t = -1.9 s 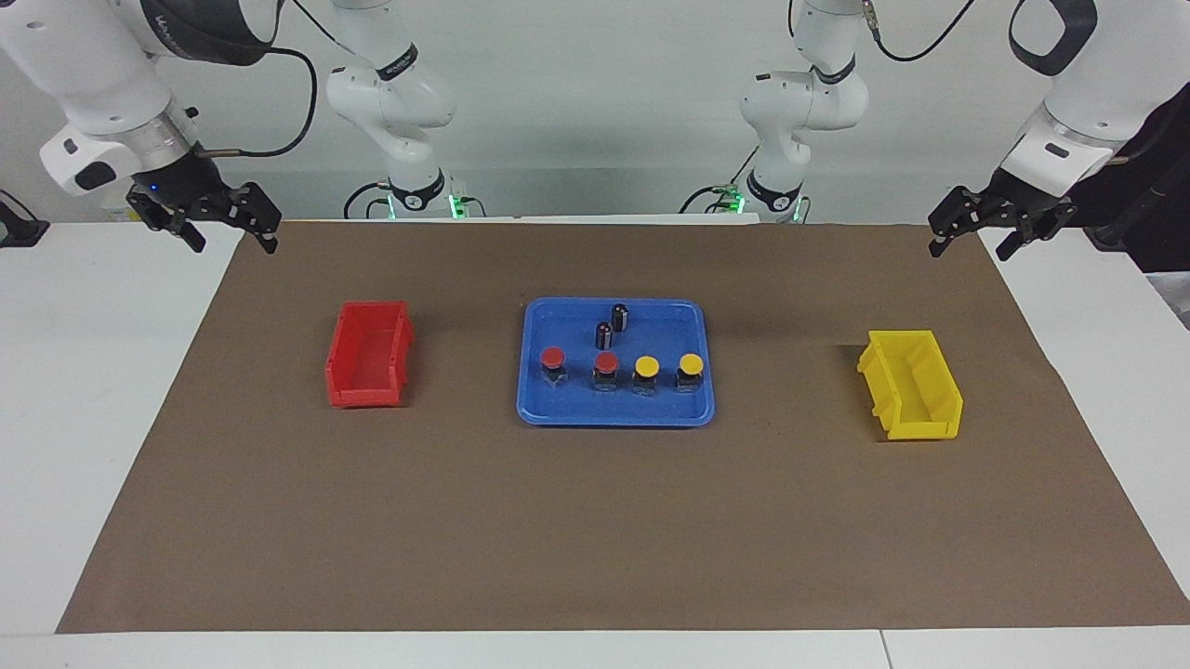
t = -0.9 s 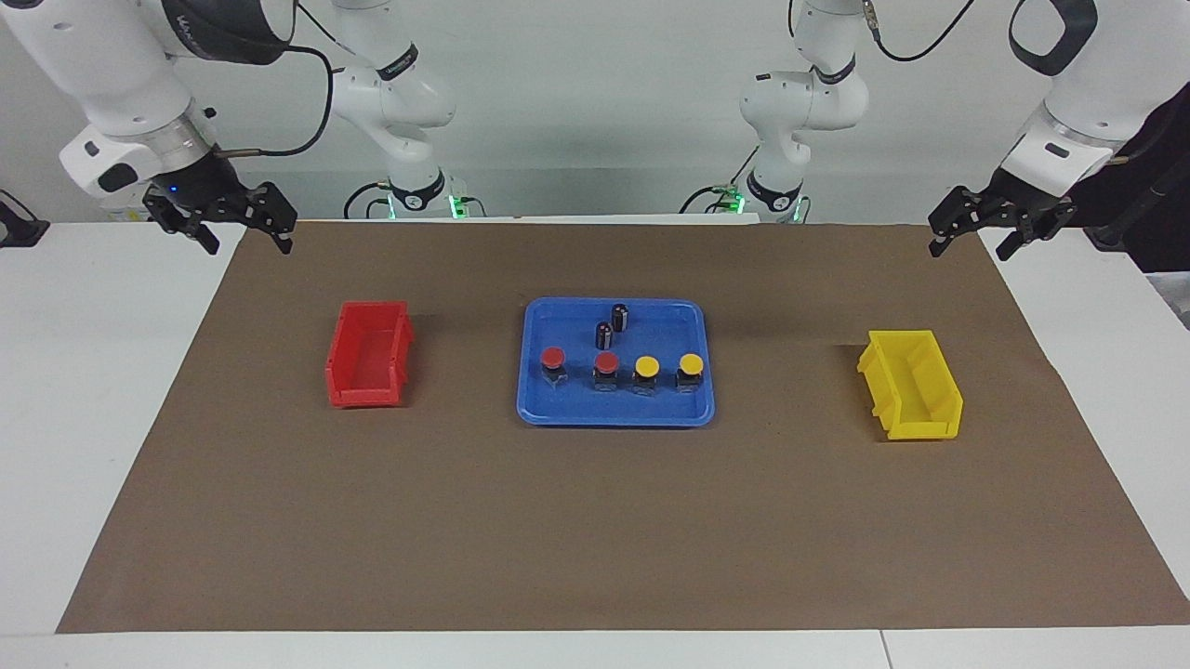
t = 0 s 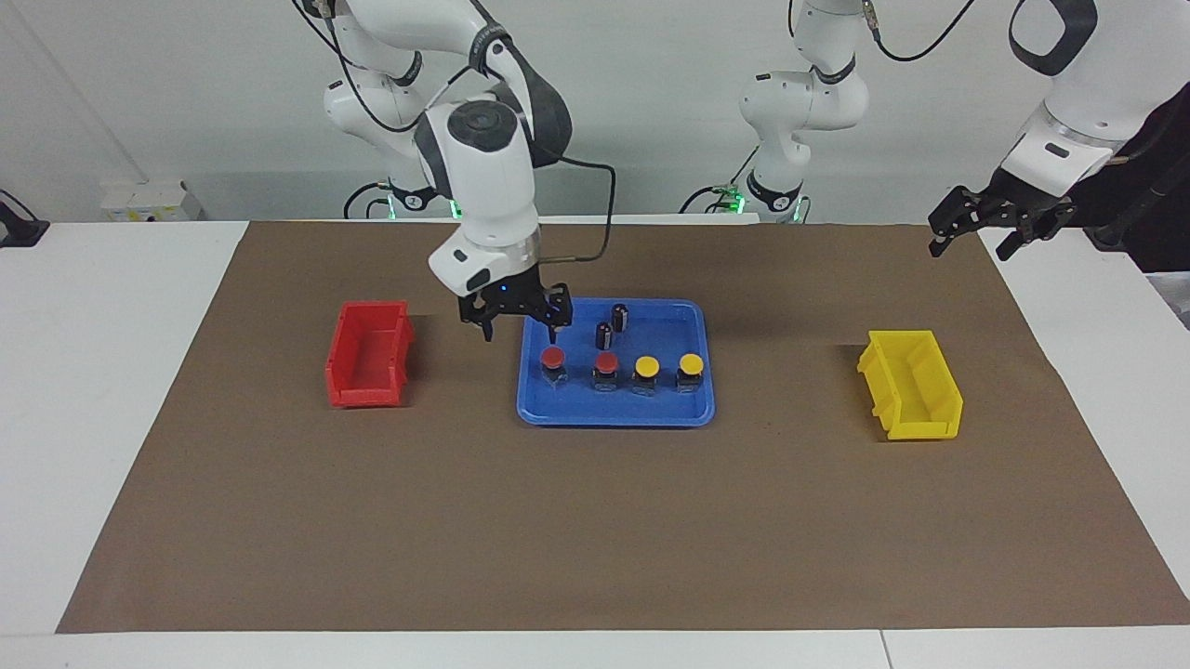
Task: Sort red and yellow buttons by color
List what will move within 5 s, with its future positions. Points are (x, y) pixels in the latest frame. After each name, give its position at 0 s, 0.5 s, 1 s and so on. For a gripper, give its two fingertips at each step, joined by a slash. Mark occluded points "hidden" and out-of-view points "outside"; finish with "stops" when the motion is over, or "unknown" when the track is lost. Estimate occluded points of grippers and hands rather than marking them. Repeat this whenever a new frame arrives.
red push button: (552, 366) (552, 366) (552, 366) (510, 355) (420, 332) (359, 323) (360, 327) (366, 333) stops
yellow push button: (690, 372) (690, 372) (690, 372) (690, 372) (690, 372) (690, 372) (702, 362) (848, 336) (926, 349) (915, 370) (905, 368)
robot's left gripper: (938, 252)/(1001, 255) (938, 252)/(1001, 255) (938, 252)/(1000, 255) (854, 294)/(913, 294) (700, 358)/(743, 354) (671, 366)/(710, 362) (681, 368)/(703, 365) (838, 309)/(863, 306) (937, 342)/(960, 340) (911, 362)/(933, 360) (898, 362)/(919, 361)
robot's right gripper: (490, 338)/(549, 341) (520, 354)/(572, 354) (525, 364)/(564, 364) (534, 365)/(556, 365) (401, 332)/(427, 331) (328, 316)/(352, 314) (345, 328)/(369, 325) (355, 333)/(378, 331) (342, 330)/(377, 326) (418, 309)/(462, 307) (553, 340)/(601, 339)

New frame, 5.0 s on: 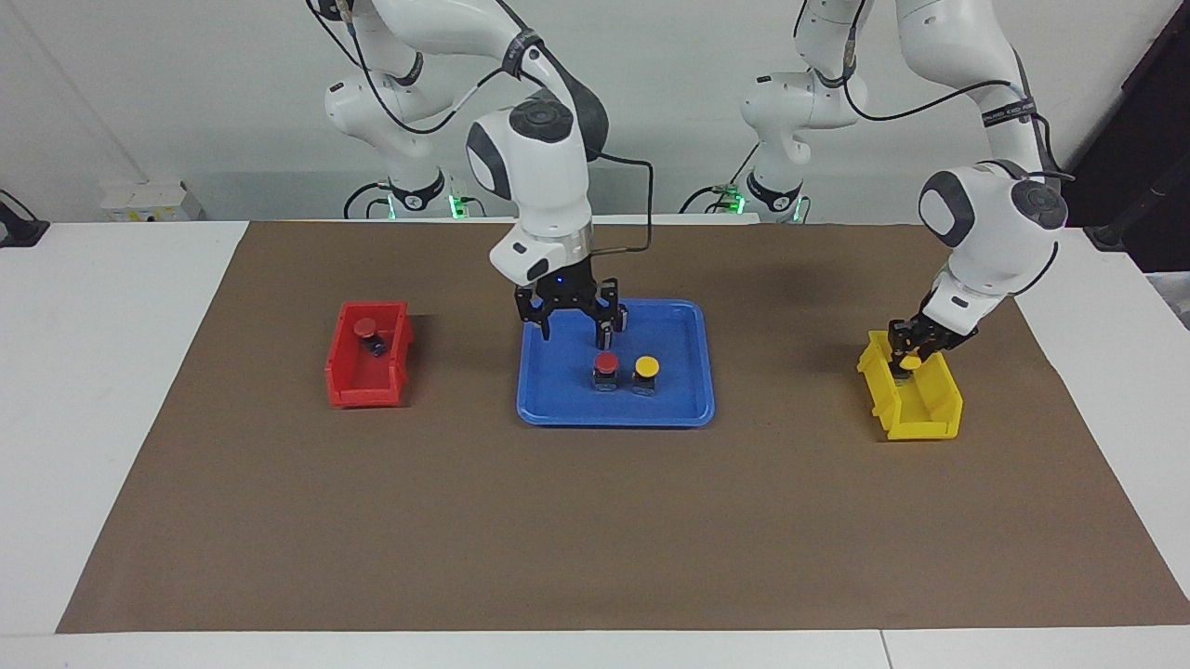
red push button: (606, 372) (606, 372) (606, 372) (594, 373) (448, 344) (359, 344) (360, 359) (369, 364) stops
yellow push button: (645, 374) (645, 374) (645, 374) (645, 374) (645, 374) (645, 374) (647, 375) (674, 365) (830, 362) (937, 371) (933, 392)
robot's left gripper: (898, 362)/(920, 360) (896, 360)/(933, 358) (950, 290)/(1008, 289) (908, 316)/(966, 313) (703, 375)/(755, 369) (625, 373)/(675, 369) (637, 380)/(660, 378) (652, 372)/(674, 368) (852, 358)/(876, 353) (960, 372)/(985, 370) (936, 394)/(960, 393)
robot's right gripper: (549, 338)/(598, 338) (580, 358)/(623, 358) (586, 367)/(621, 366) (580, 368)/(603, 369) (394, 327)/(421, 326) (326, 338)/(351, 334) (347, 358)/(371, 353) (355, 364)/(379, 359) (338, 356)/(378, 348) (274, 264)/(339, 257) (219, 226)/(289, 223)

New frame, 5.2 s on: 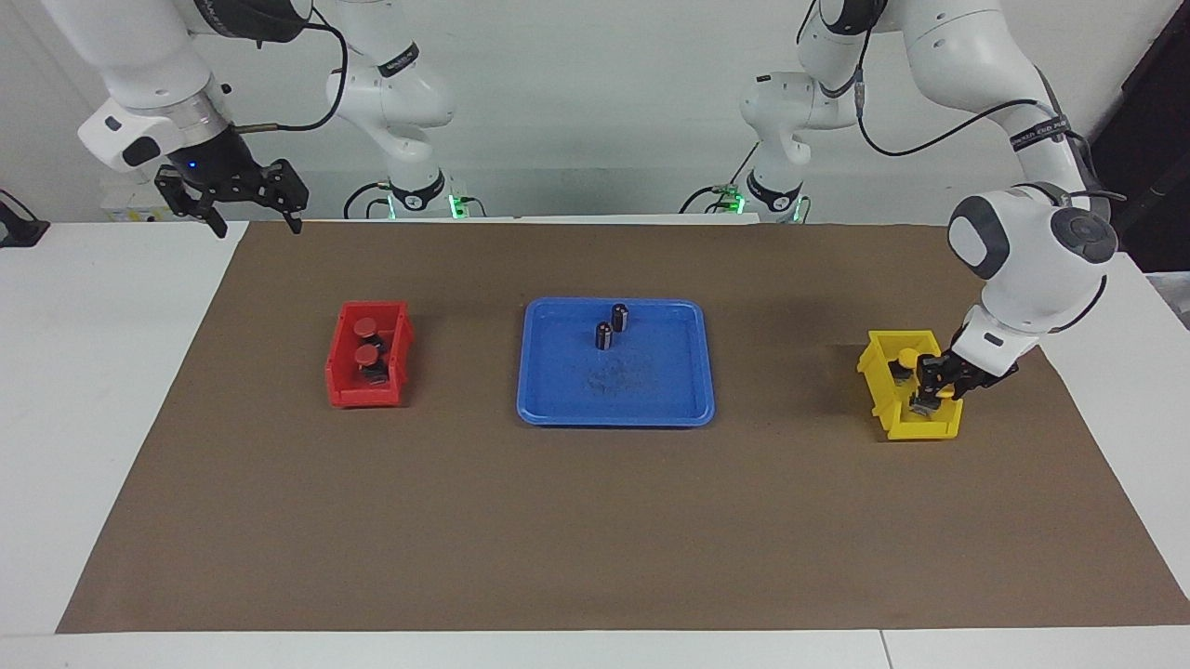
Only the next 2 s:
robot's left gripper: (930, 398)/(953, 397) (914, 404)/(937, 403) (913, 402)/(948, 401) (901, 351)/(962, 350) (928, 243)/(994, 243)

